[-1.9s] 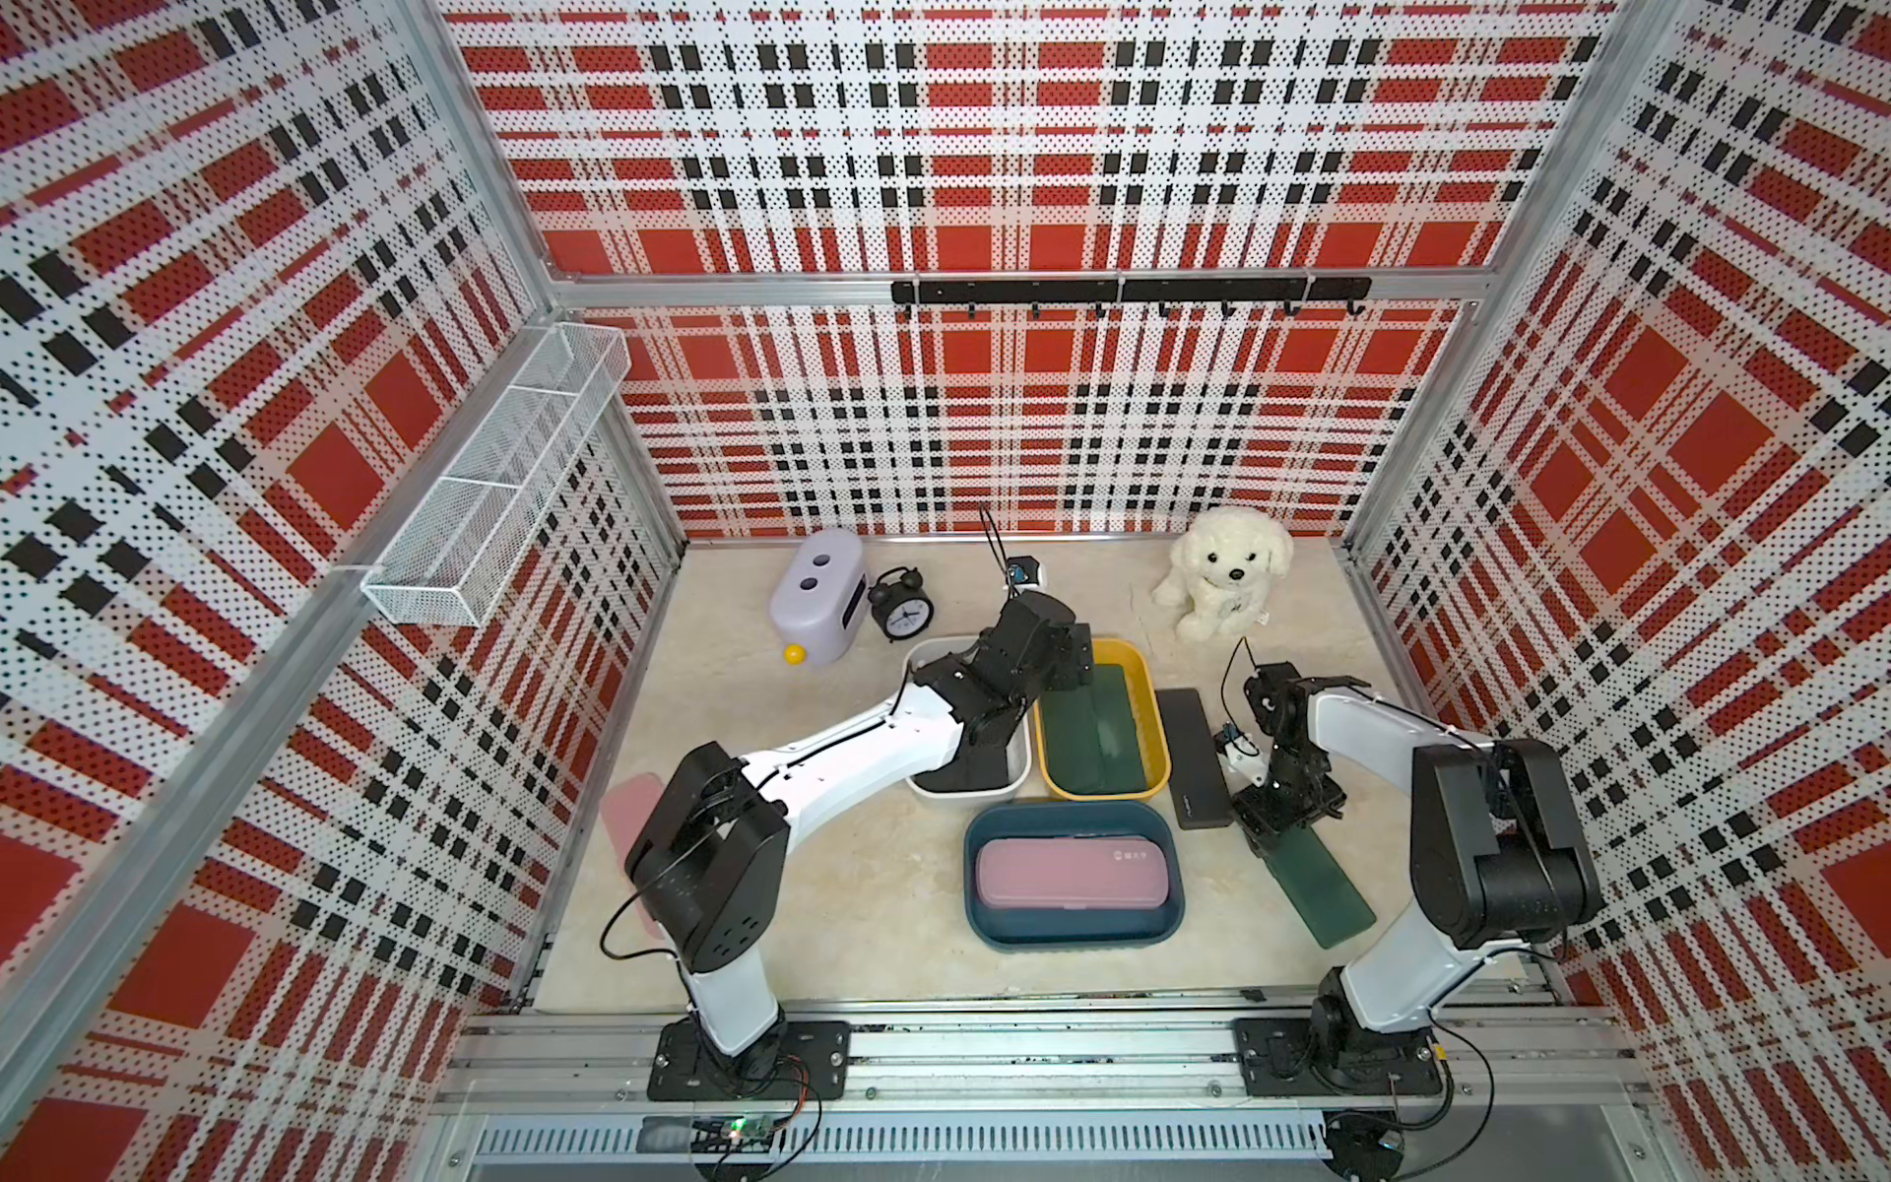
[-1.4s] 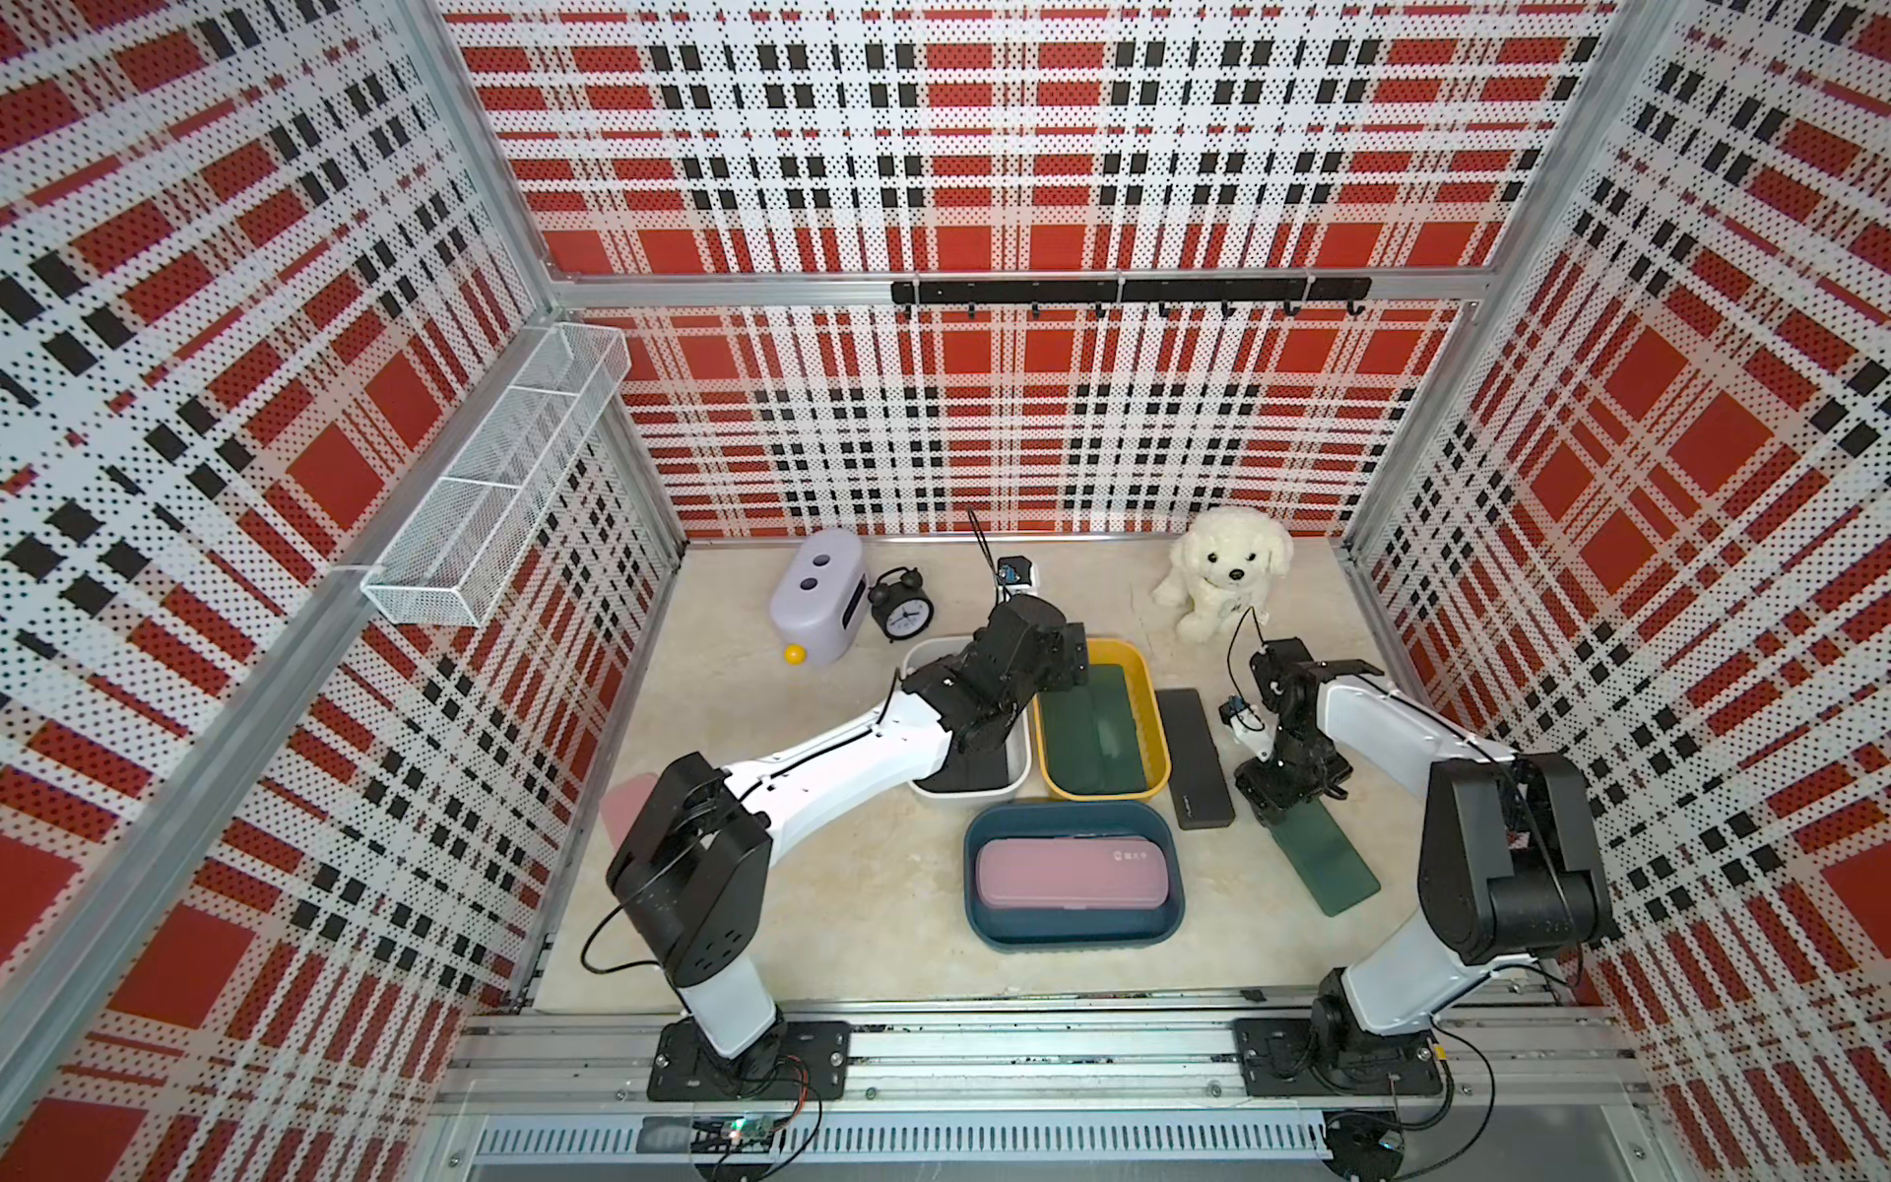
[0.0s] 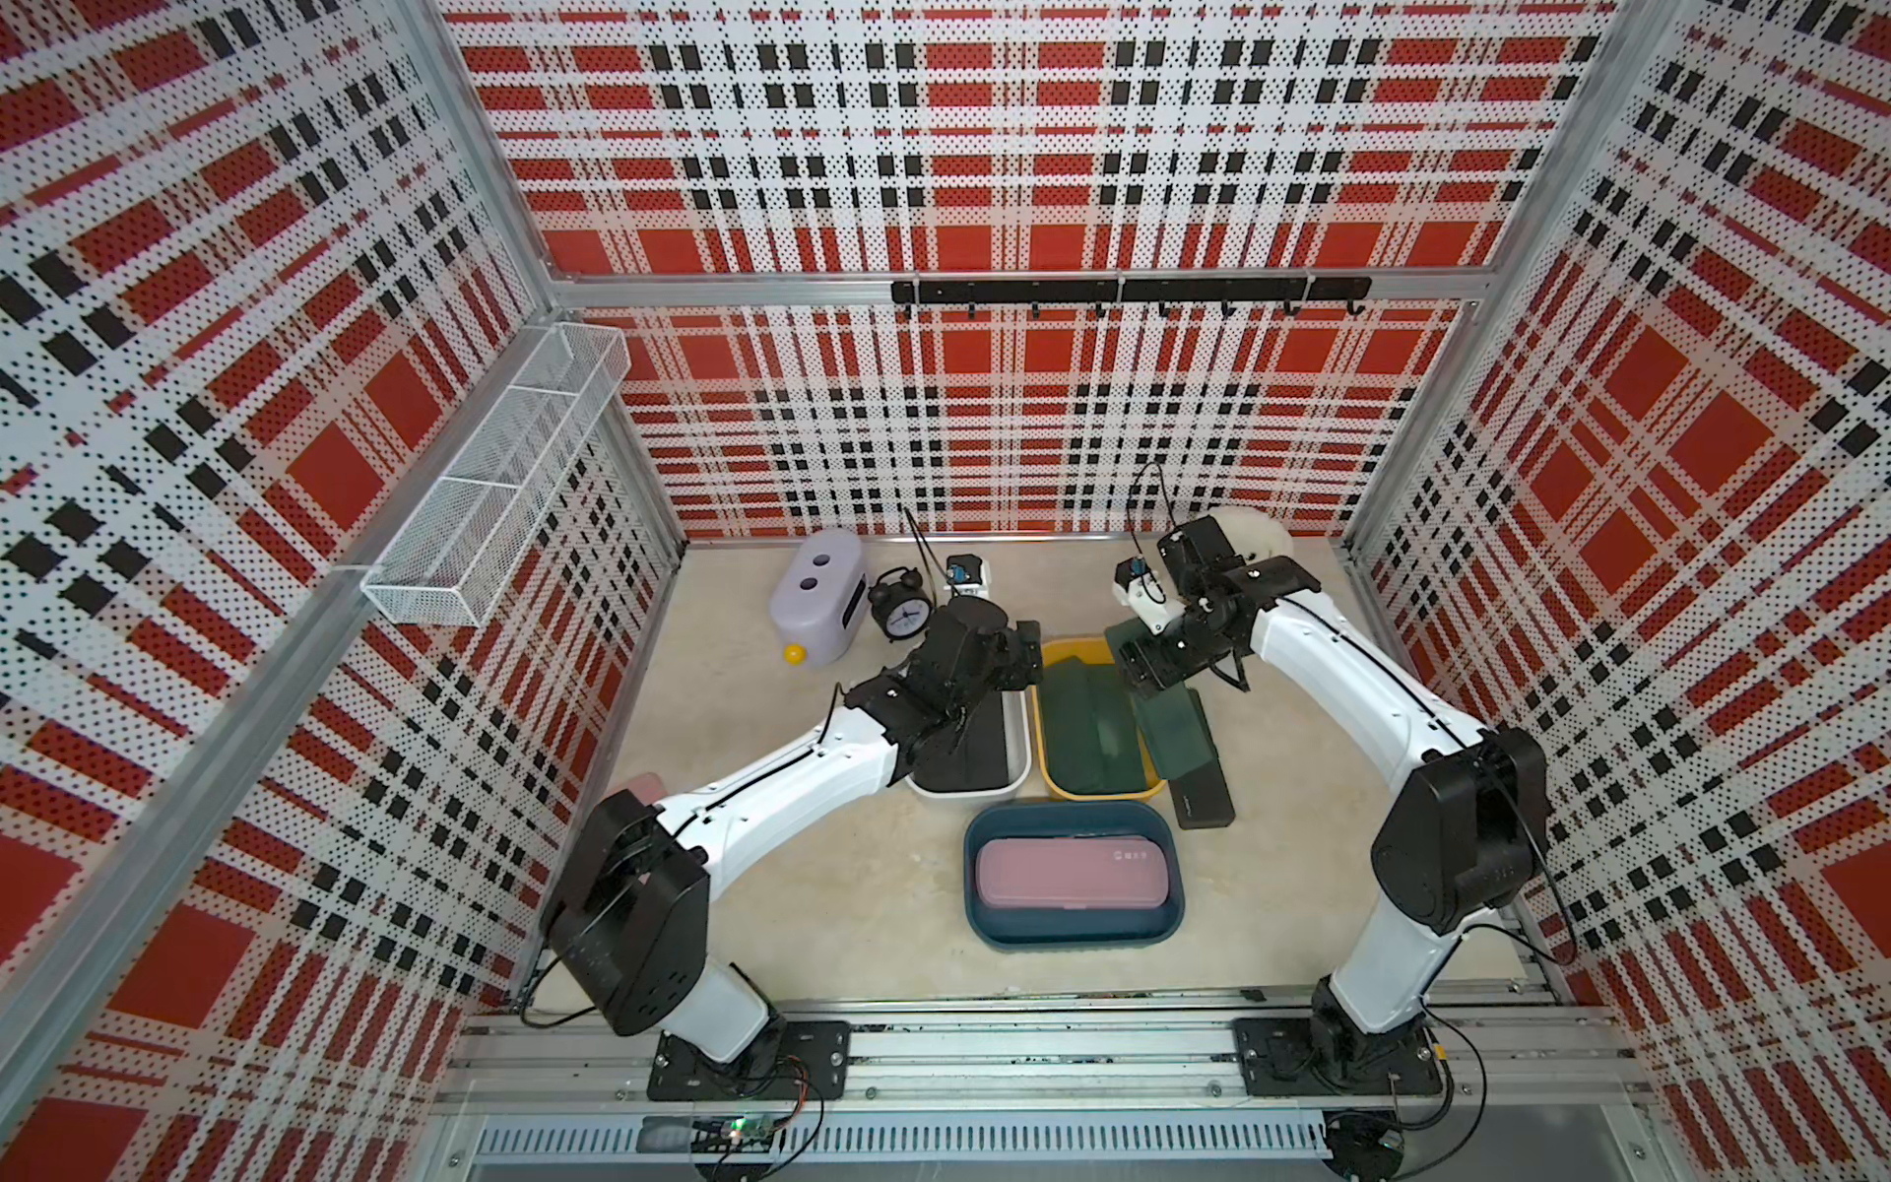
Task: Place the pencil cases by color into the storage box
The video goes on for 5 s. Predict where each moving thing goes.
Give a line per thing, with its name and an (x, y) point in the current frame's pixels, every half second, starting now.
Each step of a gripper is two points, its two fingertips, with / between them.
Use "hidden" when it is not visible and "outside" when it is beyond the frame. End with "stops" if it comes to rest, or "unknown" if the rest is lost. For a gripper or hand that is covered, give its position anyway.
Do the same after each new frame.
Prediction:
green pencil case: (1161, 700) (1114, 665) (1114, 706) stops
left gripper: (1034, 624)/(1008, 624) (999, 606)/(978, 609) (1002, 612)/(978, 612) (996, 615)/(975, 615) (993, 617)/(973, 617) (990, 618)/(969, 621) (984, 618)/(963, 618) (956, 615)/(934, 613) (908, 652)/(886, 644) (841, 721)/(821, 706) (771, 795)/(751, 774)
right gripper: (1135, 686)/(1170, 665) (1090, 650)/(1129, 638) (1087, 671)/(1129, 659) (1087, 683)/(1132, 671) (1087, 688)/(1134, 676) (1087, 689)/(1138, 677) (1087, 689)/(1138, 677) (1100, 680)/(1110, 647) (1094, 675)/(1089, 634) (1052, 670)/(1043, 632) (993, 665)/(978, 632)

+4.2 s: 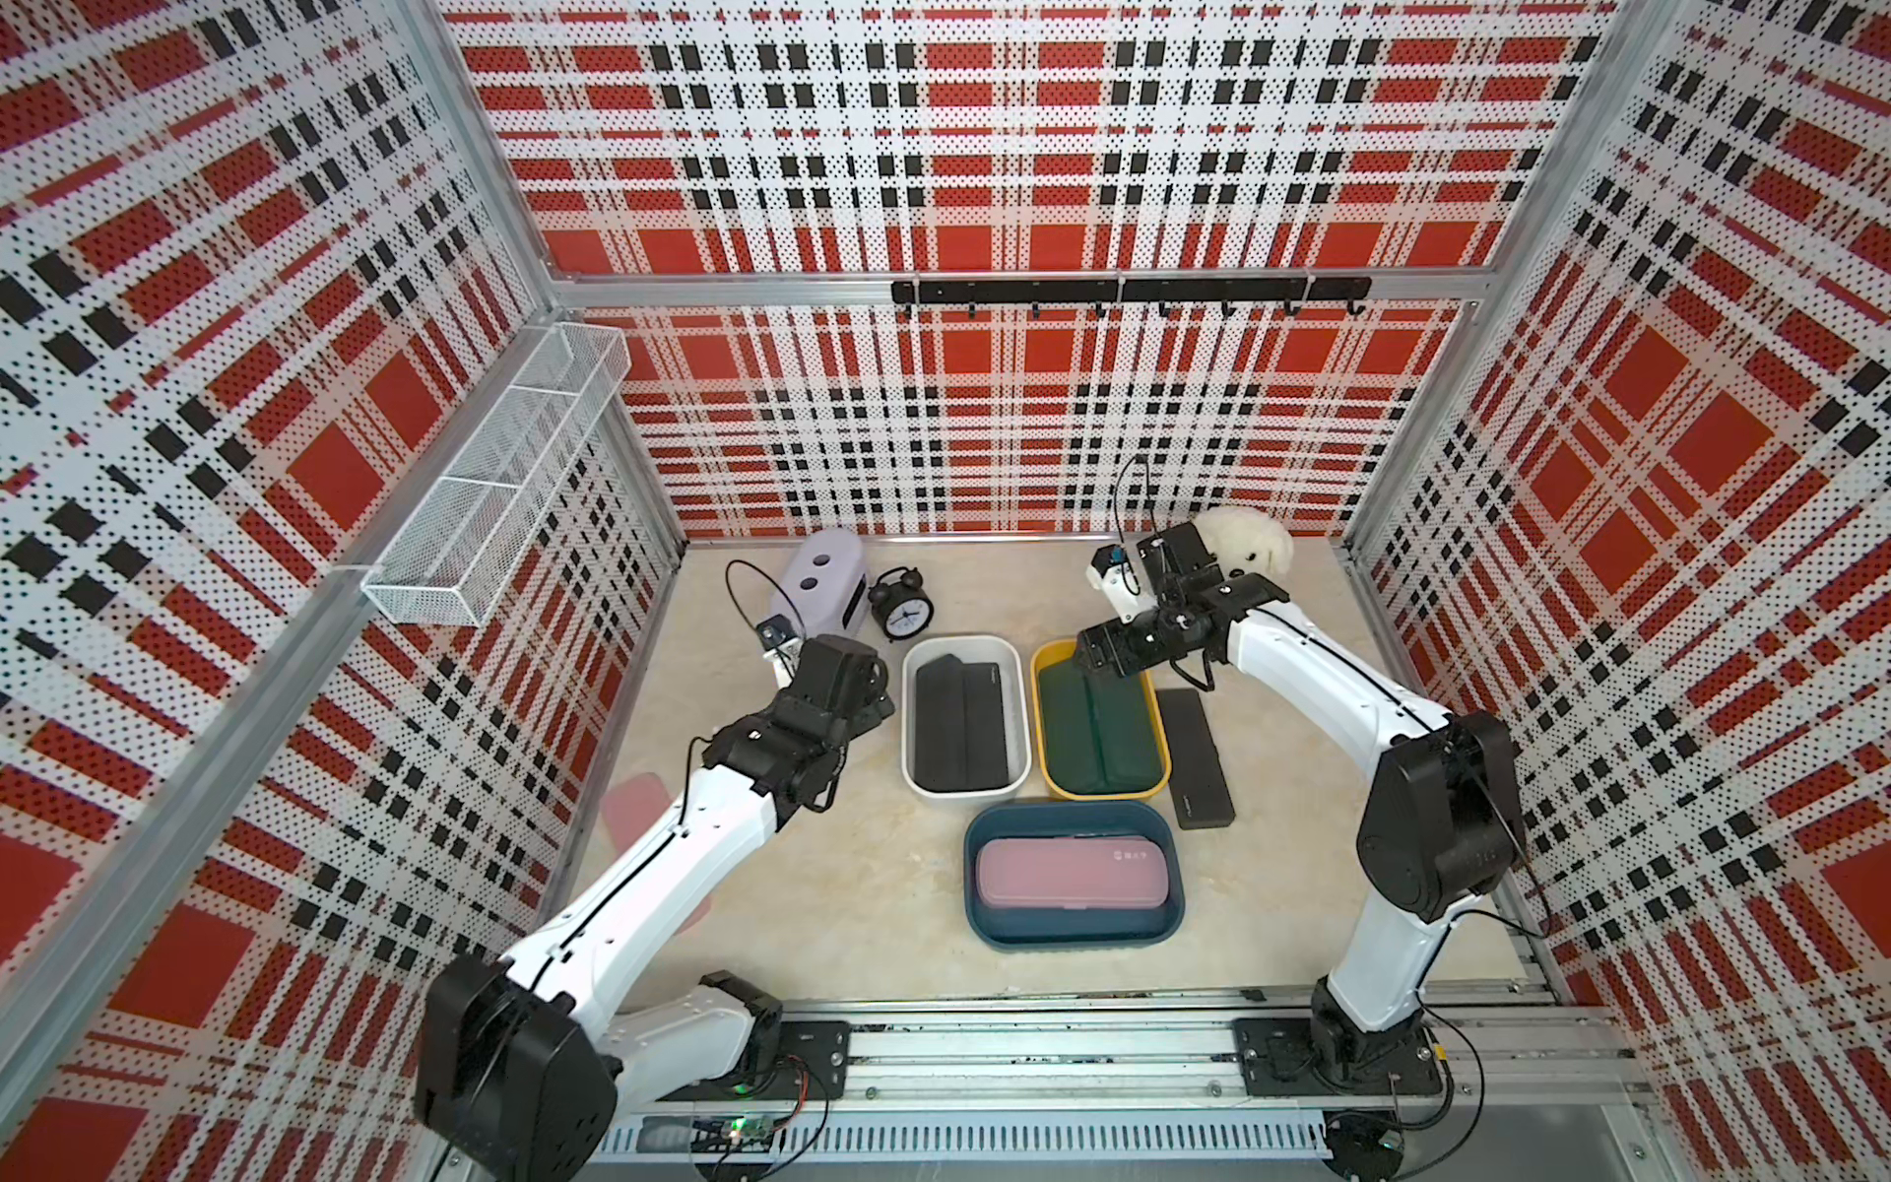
pink pencil case: (656, 854) (656, 854) (656, 854) (656, 854) (656, 854) (656, 854) (656, 854) (661, 850) (678, 839) (703, 823) (724, 810)
left gripper: (883, 677)/(863, 665) (813, 751)/(793, 733) (769, 794)/(742, 769) (735, 778)/(698, 748) (690, 756)/(654, 725) (688, 773)/(654, 743) (688, 790)/(654, 764) (696, 785)/(664, 759) (715, 762)/(683, 740) (745, 733)/(714, 715) (768, 709)/(739, 694)
right gripper: (1087, 674)/(1081, 632) (1028, 668)/(1017, 632) (989, 667)/(973, 636) (984, 672)/(966, 642) stops

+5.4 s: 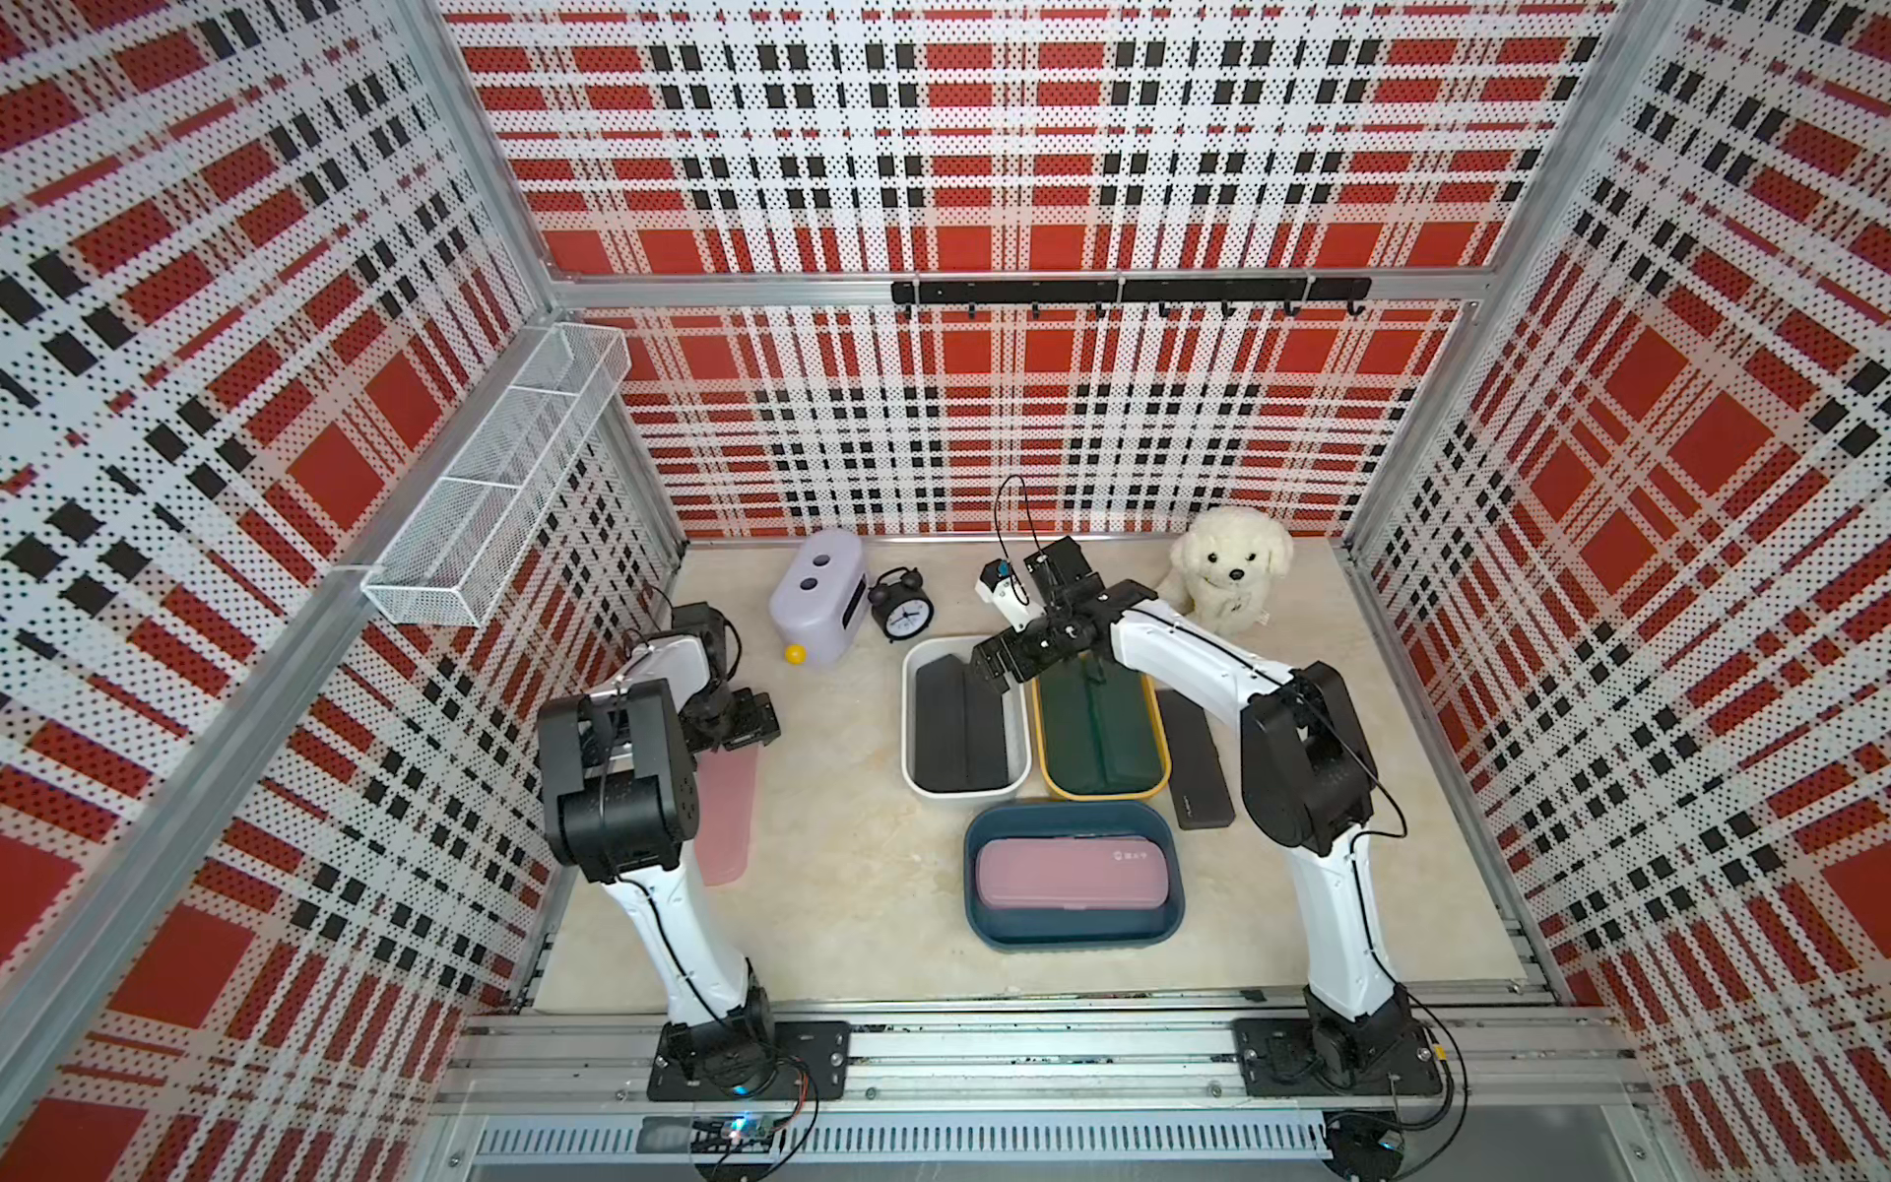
pink pencil case: (724, 810) (736, 807) (758, 789) (765, 769) (808, 730) (908, 711) (999, 755) (1039, 820) (1052, 864) (1066, 880) (1064, 877)
left gripper: (768, 706)/(742, 694) (768, 700)/(742, 689) (790, 686)/(761, 676) (793, 659)/(763, 655) (842, 625)/(815, 622) (969, 613)/(945, 607) (1094, 671)/(1073, 657) (1166, 774)/(1152, 755) (1178, 839)/(1166, 818) (1194, 876)/(1183, 855) (1186, 893)/(1177, 871)
right gripper: (993, 686)/(975, 653) (996, 686)/(978, 653) (1020, 683)/(1003, 648) (1032, 678)/(1017, 642) (1069, 667)/(1057, 631) (1109, 662)/(1102, 624) (1186, 664)/(1182, 621) (1233, 670)/(1233, 625) (1239, 681)/(1239, 634) stops

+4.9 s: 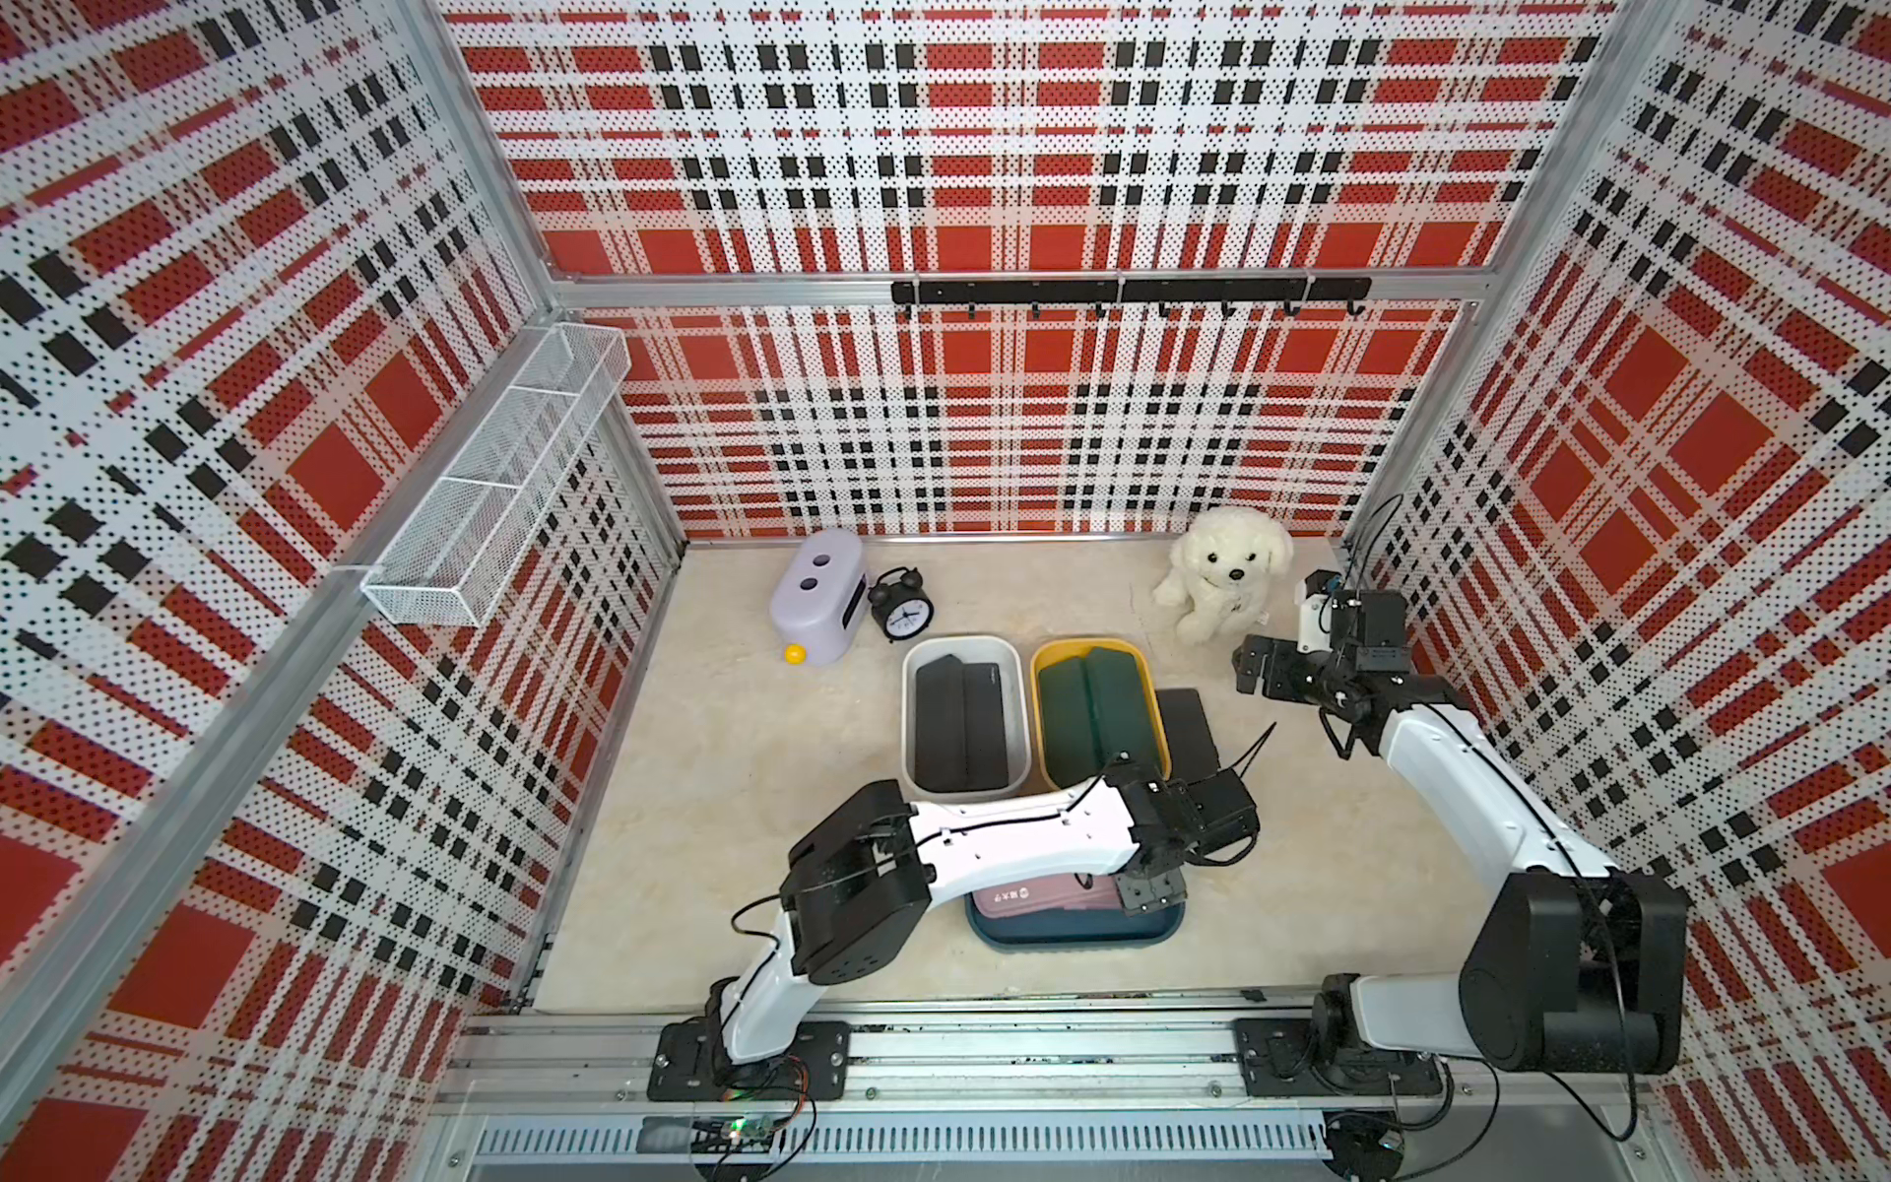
black pencil case: (1194, 756) (1194, 756) (1194, 756) (1194, 756) (1194, 756) (1194, 756) (1194, 756) (1194, 756) (1198, 754) (1198, 721) (1197, 680)
left gripper: (1185, 892)/(1176, 872) (1189, 897)/(1180, 870) (1193, 901)/(1184, 869) (1166, 780)/(1145, 755) (1110, 673)/(1077, 657) (973, 615)/(941, 621) (933, 602)/(903, 591) (927, 602)/(898, 587) (930, 603)/(901, 588) (920, 607)/(892, 595) (907, 612)/(880, 603)
right gripper: (1241, 689)/(1241, 641) (1241, 689)/(1241, 640) (1241, 689)/(1241, 638) (1216, 718)/(1215, 672) (1193, 752)/(1189, 708) (1178, 780)/(1176, 733) (1174, 795)/(1173, 750) (1171, 803)/(1171, 761) (1177, 797)/(1175, 758) (1176, 766)/(1173, 726) (1173, 730)/(1170, 689)

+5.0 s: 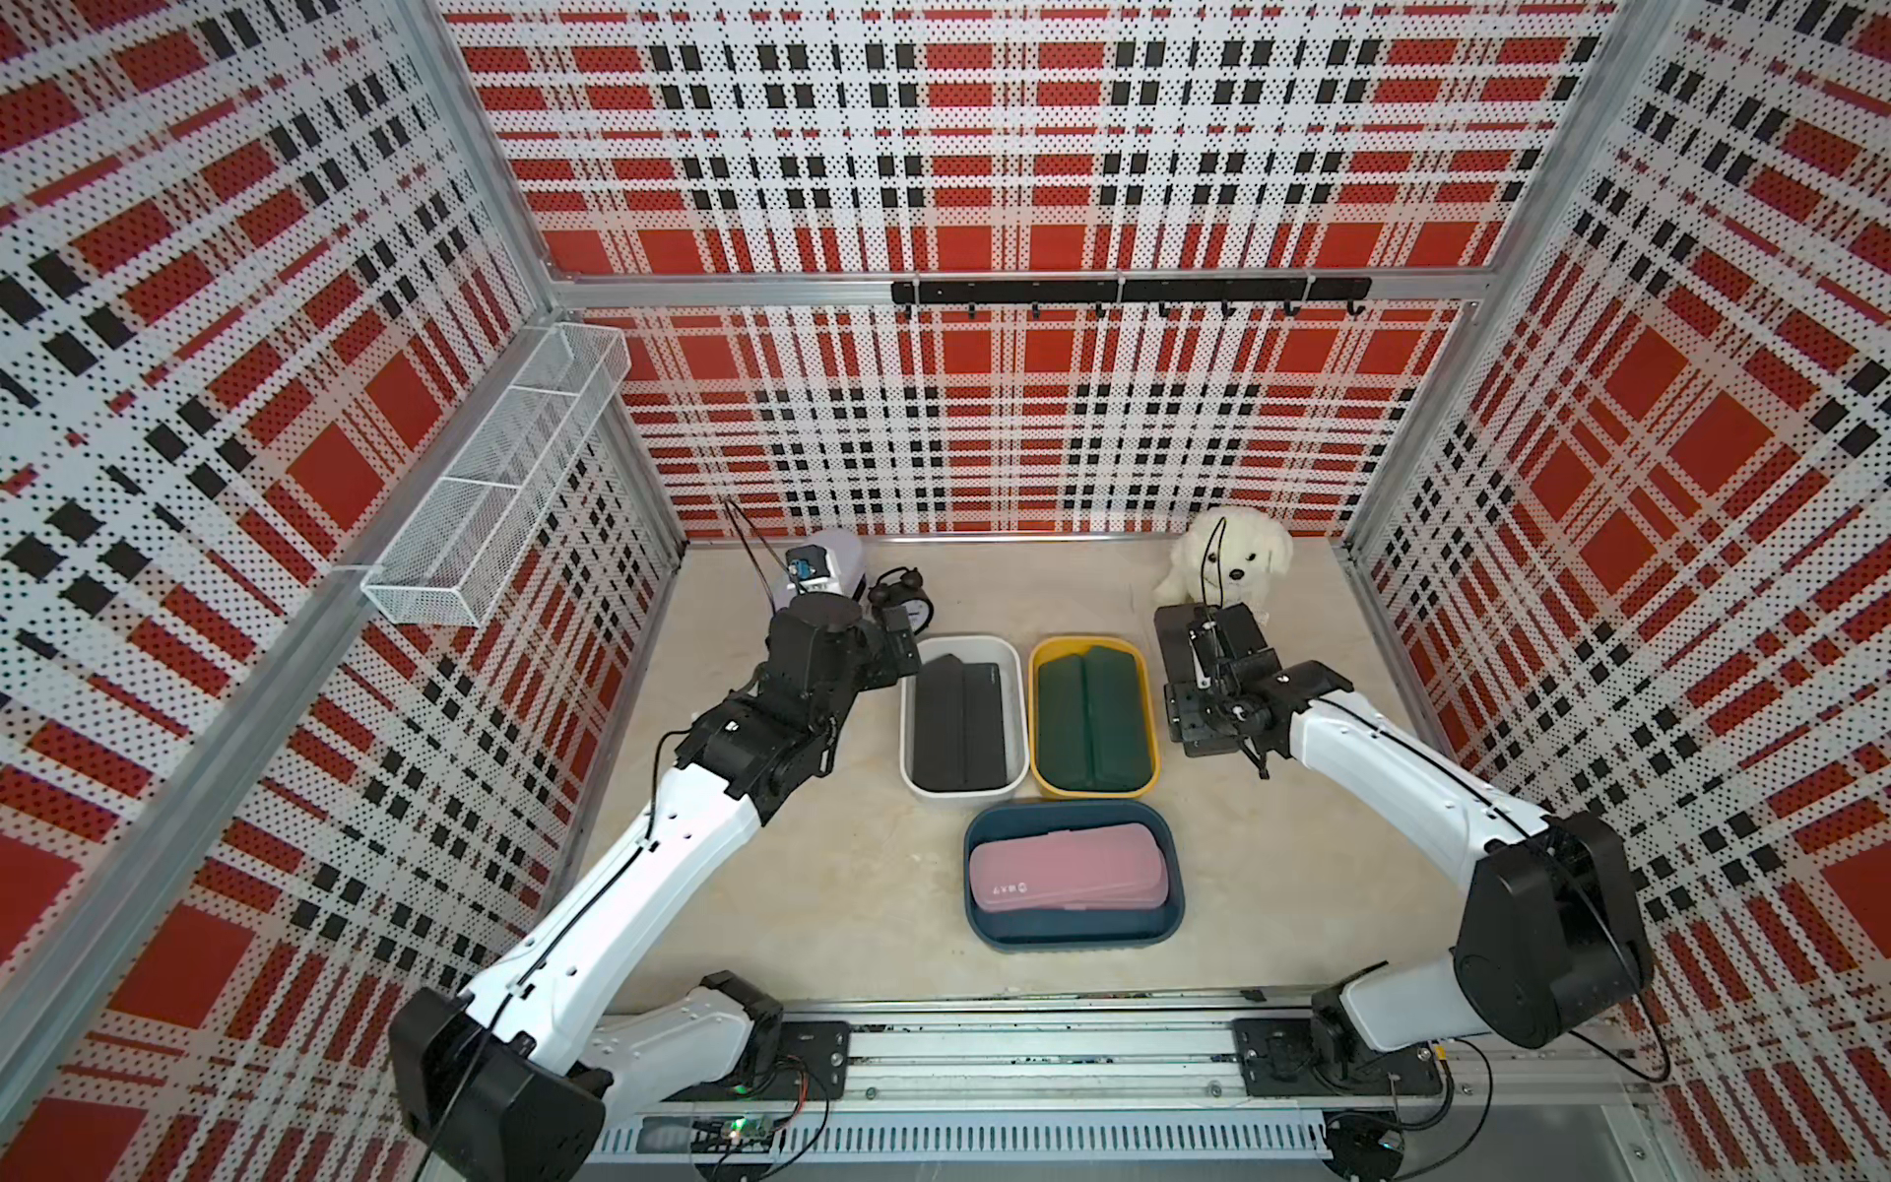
black pencil case: (1197, 680) (1093, 653) (1002, 686) (994, 695) (985, 704) stops
left gripper: (907, 612)/(880, 603) (875, 594)/(848, 597) (860, 579)/(827, 594) (861, 579)/(829, 594) (862, 579)/(830, 594) (864, 581)/(834, 596) (866, 582)/(837, 597) (868, 582)/(838, 597) (868, 583)/(838, 598) (850, 587)/(814, 604) (784, 606)/(724, 634)
right gripper: (1173, 730)/(1170, 689) (1078, 718)/(1075, 674) (984, 742)/(978, 697) (972, 746)/(966, 703) (960, 750)/(954, 708) (954, 752)/(948, 709) (950, 754)/(944, 709) (947, 754)/(941, 707) (947, 751)/(941, 703) (977, 733)/(971, 686) (1097, 709)/(1098, 668)

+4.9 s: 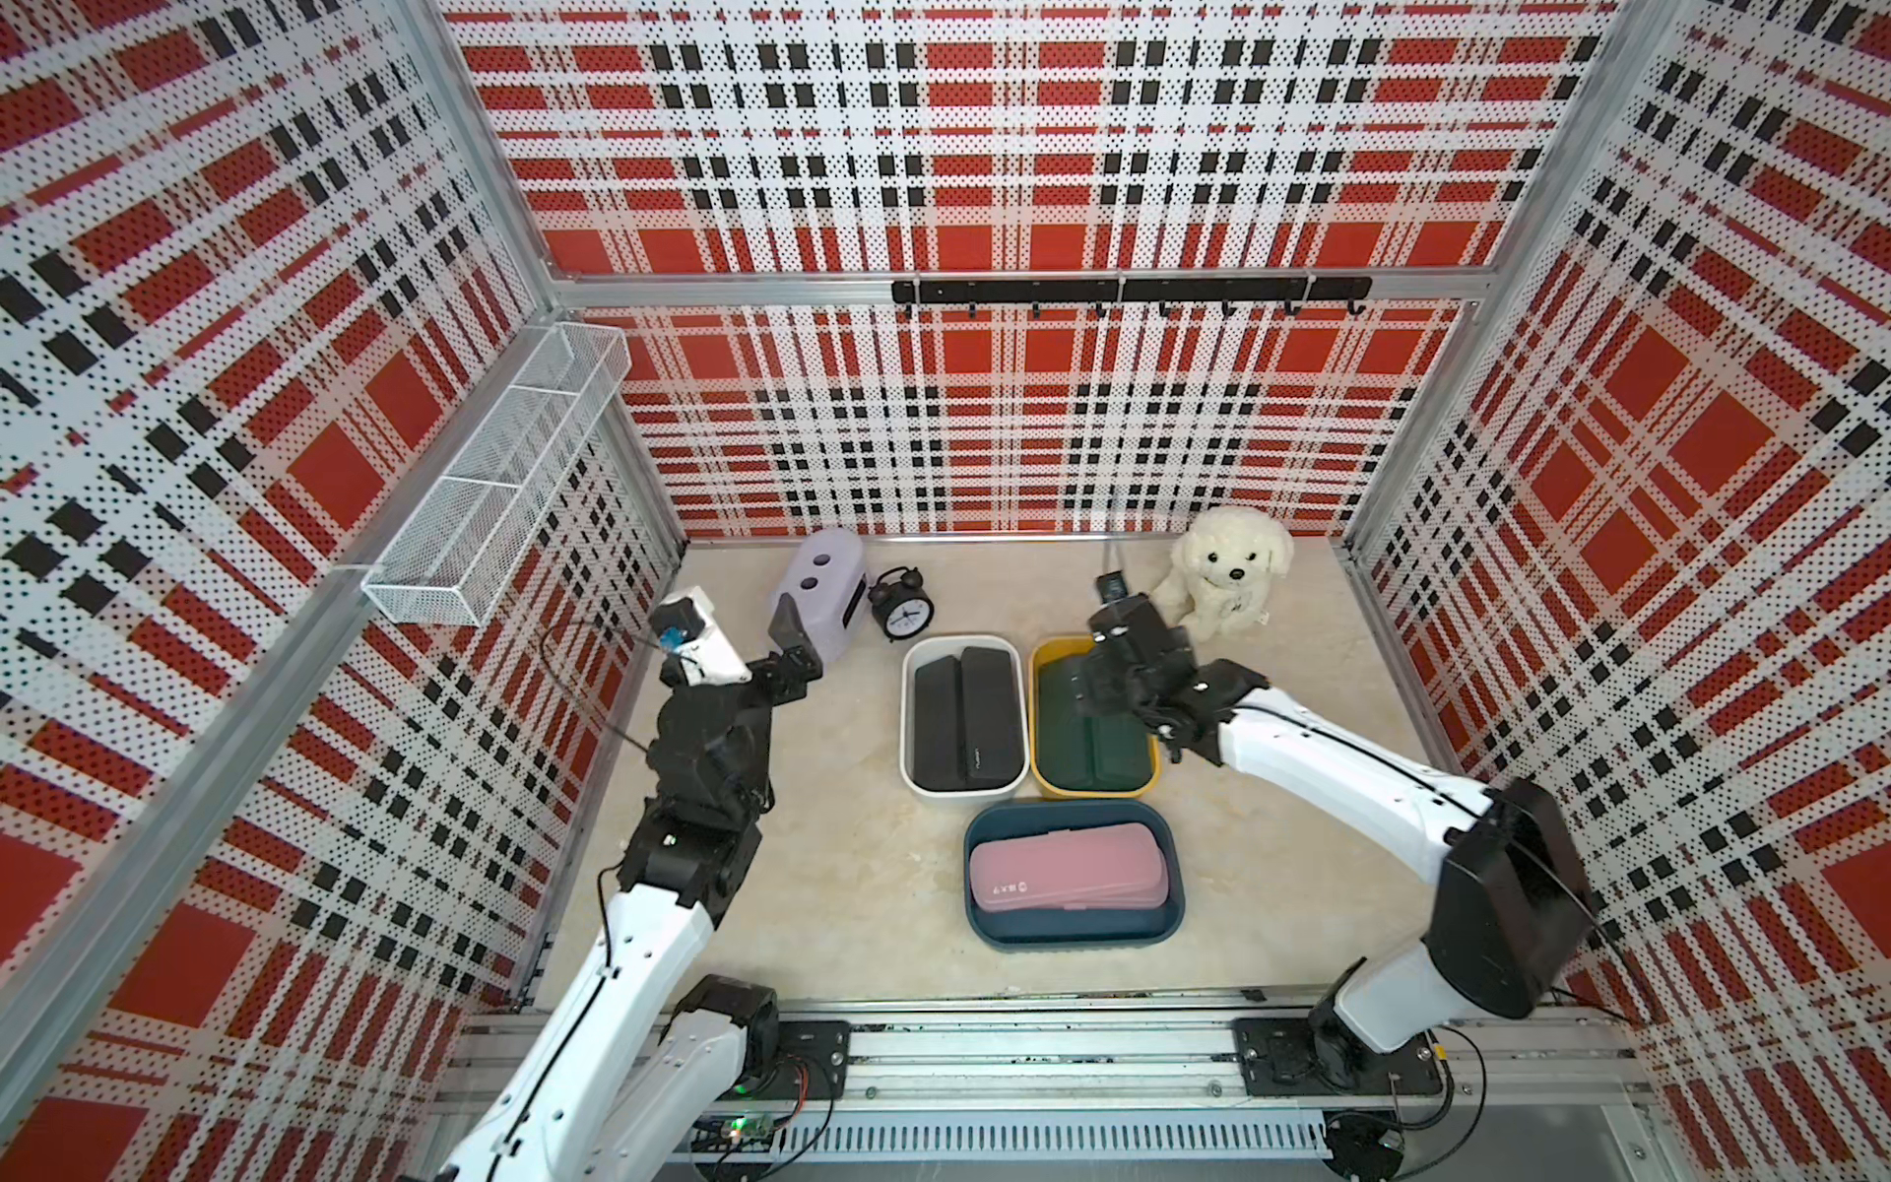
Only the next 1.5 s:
left gripper: (786, 594)/(727, 621) (774, 653)/(712, 686) (768, 694)/(702, 731) (780, 671)/(709, 700)
right gripper: (1078, 709)/(1073, 662) (1170, 708)/(1197, 691) (1241, 700)/(1295, 709) (1229, 677)/(1288, 686)

